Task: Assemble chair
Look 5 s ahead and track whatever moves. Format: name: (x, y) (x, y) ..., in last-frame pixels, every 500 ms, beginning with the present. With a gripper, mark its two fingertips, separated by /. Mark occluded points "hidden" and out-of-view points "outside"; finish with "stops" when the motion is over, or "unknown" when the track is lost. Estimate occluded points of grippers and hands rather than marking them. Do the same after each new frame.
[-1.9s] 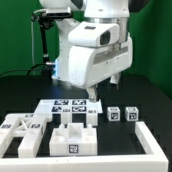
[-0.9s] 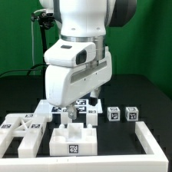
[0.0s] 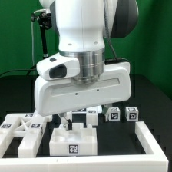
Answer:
white chair seat: (73, 140) (73, 140) (73, 140) (73, 140) (69, 139) (69, 139) (88, 142) (111, 145) (116, 145) stops
gripper: (71, 129)/(99, 123) (75, 129)/(105, 127) (76, 138)/(106, 137) (79, 141)/(104, 141) (90, 141)/(93, 141) (91, 141)/(92, 141) (107, 144)/(108, 144) (130, 147)/(132, 147) (136, 146)/(137, 146) (121, 141)/(138, 139) (97, 116)/(128, 112)

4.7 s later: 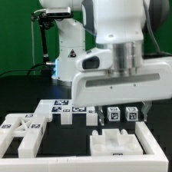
gripper: (111, 130)/(140, 126) (88, 110)/(118, 108) (86, 111)/(115, 109) (79, 113)/(107, 111) (80, 112)/(107, 110) (76, 114)/(101, 112) (77, 116)/(102, 114) (78, 120)/(103, 118) (77, 121)/(101, 120) (85, 121)/(95, 120) (85, 116)/(96, 115)

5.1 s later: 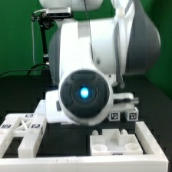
white chair leg: hidden hidden (95, 93) (101, 96) (110, 95) (118, 105) (129, 118) (136, 125) (138, 127) (136, 125) (135, 126)
gripper: (85, 112)/(96, 111) (85, 103)/(97, 102) (87, 96)/(99, 94) (88, 94)/(102, 93) (102, 81)/(117, 79) (120, 92)/(134, 92) (123, 100)/(136, 99) (131, 109)/(144, 108) (132, 110)/(146, 109) (129, 106)/(142, 105) (128, 107)/(141, 106)

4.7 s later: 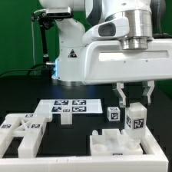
white chair seat: (116, 146) (116, 146) (116, 145) (117, 145) (119, 146) stops
white chair leg: (135, 124) (135, 127) (135, 130) (137, 132) (139, 133) stops
gripper: (129, 106)/(142, 105) (127, 108)/(140, 107) (129, 113)/(142, 112) (132, 114)/(145, 113) (124, 115)/(153, 112) (124, 108)/(155, 105) (122, 110)/(152, 107) (121, 112)/(150, 108) (127, 124)/(159, 119) (126, 126)/(157, 120) (135, 124)/(149, 122)

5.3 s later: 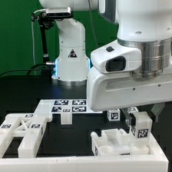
white chair seat: (119, 146) (122, 145) (124, 144) (124, 144) (124, 144) (124, 144) (124, 144) (124, 145) (124, 145) (125, 147) (126, 147)
gripper: (135, 124)/(149, 122) (134, 122)/(149, 123) (133, 119)/(145, 123) (131, 117)/(150, 125) (128, 117)/(157, 124) (124, 122)/(158, 122) (124, 126)/(155, 119) (133, 124)/(146, 121) (132, 124)/(147, 122) (133, 124)/(148, 125) (138, 123)/(147, 127)

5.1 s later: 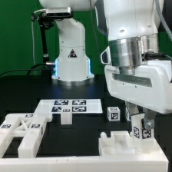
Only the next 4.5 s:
gripper: (138, 123)/(147, 127) (132, 122)/(156, 128) (128, 124)/(160, 126) (127, 125)/(161, 123) (132, 126)/(155, 123) (136, 125)/(151, 124) (135, 124)/(149, 126) (137, 122)/(151, 126) (129, 123)/(160, 126) (127, 124)/(160, 123)

